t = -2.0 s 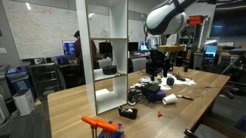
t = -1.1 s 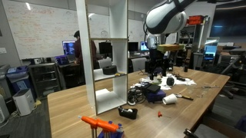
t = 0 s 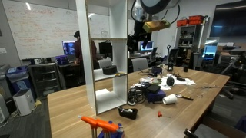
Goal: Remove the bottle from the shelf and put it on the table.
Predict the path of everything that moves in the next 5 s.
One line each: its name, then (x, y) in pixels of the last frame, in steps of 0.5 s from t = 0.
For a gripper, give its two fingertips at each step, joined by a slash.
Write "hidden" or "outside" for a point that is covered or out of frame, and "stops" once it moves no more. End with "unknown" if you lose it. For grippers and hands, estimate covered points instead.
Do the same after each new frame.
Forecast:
gripper: (143, 48)/(132, 52) (137, 35)/(125, 39) (130, 29)/(118, 31) (122, 28)/(111, 30) (115, 32)/(104, 33) (109, 35)/(99, 36) (110, 34)/(100, 35) (110, 35)/(100, 37) (108, 36)/(103, 37) (108, 36)/(105, 37) (109, 35)/(106, 36)

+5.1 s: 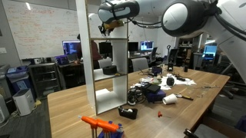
clear plastic bottle: (105, 33) (107, 32) (110, 31) (113, 35) (120, 47) (131, 64) (142, 82) (146, 95) (147, 105) (149, 110) (148, 116)
gripper: (109, 35)/(106, 36) (111, 33)/(107, 34) (113, 31)/(109, 32) (116, 34)/(112, 35) (125, 49)/(120, 51) (138, 67)/(133, 68) (149, 84)/(145, 85) (150, 97)/(147, 98) (151, 109)/(148, 110) (152, 116)/(149, 116) (154, 115)/(145, 116)

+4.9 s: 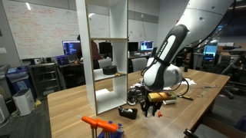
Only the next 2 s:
clear plastic bottle: (149, 111) (145, 128) (143, 131) stops
gripper: (153, 115)/(146, 116) (155, 113)/(142, 114) (156, 113)/(143, 114) (153, 103)/(140, 104) (157, 86)/(141, 88)

